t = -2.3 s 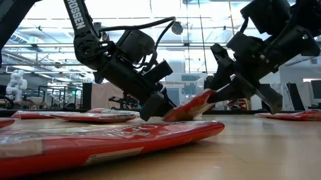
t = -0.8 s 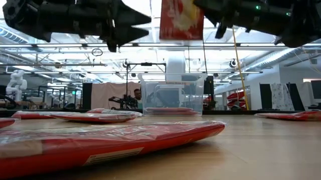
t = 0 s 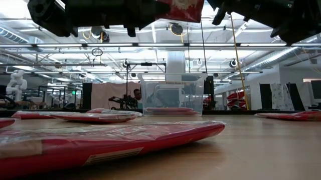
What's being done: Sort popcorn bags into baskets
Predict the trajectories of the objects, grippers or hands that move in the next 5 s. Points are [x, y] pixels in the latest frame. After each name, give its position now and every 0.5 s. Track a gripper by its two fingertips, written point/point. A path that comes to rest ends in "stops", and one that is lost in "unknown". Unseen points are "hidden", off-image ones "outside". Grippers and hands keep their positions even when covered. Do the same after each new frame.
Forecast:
red popcorn bag: [182, 1] [180, 29] [154, 60] [148, 69] [149, 71] [158, 72] [162, 55] [164, 58] [166, 74] [167, 82] [168, 88]
robot's left gripper: [168, 10]/[169, 6] [159, 44]/[159, 43] [128, 65]/[128, 65] [120, 71]/[120, 71] [121, 71]/[121, 71] [119, 64]/[123, 66] [122, 58]/[125, 57] [130, 48]/[133, 46] [137, 50]/[139, 48] [139, 49]/[141, 47] [140, 48]/[141, 45]
robot's right gripper: outside [195, 17]/[196, 24] [186, 21]/[189, 29] [154, 38]/[156, 42] [153, 55]/[153, 56] [169, 51]/[169, 51] [169, 28]/[169, 29] [171, 57]/[171, 57] [171, 69]/[172, 69] [173, 71]/[173, 71] [172, 81]/[172, 82]

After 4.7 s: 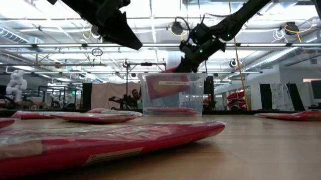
red popcorn bag: [168, 84] [168, 91] [171, 107] stops
red popcorn bag: [93, 118] [93, 118] [93, 118] [93, 118] [93, 118] [93, 118] [92, 118] [90, 117] [88, 115] [90, 111] [106, 100]
robot's left gripper: [140, 48]/[142, 46] [140, 48]/[141, 45] [139, 48]/[141, 45] [138, 46]/[140, 42] [110, 83]/[111, 82] [94, 97]/[96, 97] [80, 115]/[82, 114] [81, 115]/[83, 114] [84, 113]/[86, 112] [113, 65]/[114, 62] [108, 64]/[111, 59]
robot's right gripper: [173, 75]/[173, 75] [172, 81]/[172, 82] [172, 72]/[174, 74] [173, 46]/[173, 49] [161, 50]/[162, 53] [144, 88]/[147, 90] [129, 111]/[135, 113] [130, 112]/[136, 117] [124, 119]/[128, 122] [126, 99]/[126, 99] [139, 79]/[139, 79]

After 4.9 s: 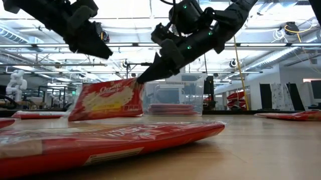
red popcorn bag: [106, 100] [108, 98] [115, 92] [125, 88] [126, 97] [127, 96] [142, 86] [168, 50] [170, 43] [168, 60] [168, 80]
robot's left gripper: [109, 58]/[112, 54] [97, 87]/[98, 84] [99, 84]/[99, 83] [111, 76]/[111, 75] [116, 84]/[115, 84] [116, 83]/[116, 83] [115, 80]/[117, 78] stops
robot's right gripper: [138, 81]/[138, 81] [138, 78]/[138, 78] [141, 75]/[141, 75] [148, 36]/[151, 42] [141, 73]/[145, 78] [141, 84]/[142, 85] [155, 73]/[155, 73] [179, 33]/[179, 33] [180, 32]/[180, 33] [177, 53]/[177, 53] [175, 73]/[175, 73]

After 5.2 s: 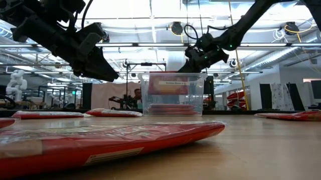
red popcorn bag: [168, 83] [169, 88] [170, 96] [172, 102] stops
red popcorn bag: [114, 113] [114, 113] [114, 113] [114, 113] [114, 113] [114, 113] [114, 113] [117, 113] [118, 111] [126, 84] [128, 85]
red popcorn bag: [48, 115] [48, 115] [48, 115] [48, 115] [48, 115] [48, 115] [49, 115] [54, 115] [58, 115] stops
robot's left gripper: [114, 80]/[118, 77] [114, 80]/[118, 77] [114, 80]/[118, 77] [114, 81]/[117, 78] [106, 92]/[111, 91] [93, 100]/[98, 104] [91, 102]/[94, 109] [92, 116]/[94, 122] [99, 114]/[99, 115] [104, 77]/[104, 77] [101, 71]/[101, 71]
robot's right gripper: [175, 74]/[175, 75] [174, 78]/[174, 78] [175, 81]/[175, 82] [173, 70]/[175, 71] [176, 55]/[176, 57] [187, 60]/[186, 61] [188, 60]/[187, 61] [189, 61]/[187, 62] [187, 61]/[186, 62] [180, 70]/[181, 69] [155, 68]/[158, 65]

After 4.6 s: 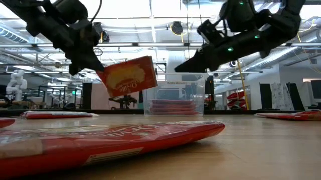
red popcorn bag: [128, 77] [129, 87] [132, 94] [139, 92] [151, 80] [161, 61] [165, 20] [172, 6] [173, 4] [166, 20] [144, 60]
robot's left gripper: [104, 71]/[104, 70] [101, 74]/[101, 74] [107, 88]/[107, 88] [110, 86]/[110, 86] [118, 74]/[119, 71] [123, 57]/[125, 53] [133, 30]/[134, 23] [155, 17]/[157, 6] [176, 5]/outside [172, 30]/[172, 29] [131, 79]/[131, 79]
robot's right gripper: [174, 70]/[175, 69] [153, 67]/[156, 64] [146, 63]/[147, 61] [149, 96]/[149, 92] [157, 91]/[157, 90] [174, 61]/[174, 61] [178, 20]/[178, 21] [183, 0]/[183, 1] outside [178, 15]/[179, 18] [175, 40]/[178, 45]

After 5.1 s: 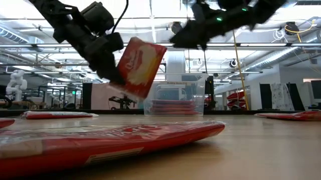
red popcorn bag: [139, 68] [134, 75] [141, 84] [161, 80] [175, 81] [177, 90] [178, 92] [176, 84] [172, 53] [171, 53] [173, 76]
robot's left gripper: [125, 84]/[125, 83] [118, 89]/[118, 89] [119, 90]/[119, 89] [118, 92]/[119, 92] [133, 78]/[135, 75] [147, 95]/[151, 93] [154, 87]/[155, 86] [154, 76]/[154, 76] [153, 45]/[153, 45] [156, 40]/[156, 40] [160, 67]/[161, 67]
robot's right gripper: [169, 39]/[172, 44] [137, 57]/[142, 61] [148, 61]/[148, 62] [167, 57]/[167, 57] [186, 58]/[186, 58] [195, 77]/[195, 77] [196, 78]/[196, 78] [195, 74]/[195, 74] [198, 60]/[200, 61] [204, 65]/[205, 65] [210, 68]/[211, 69]

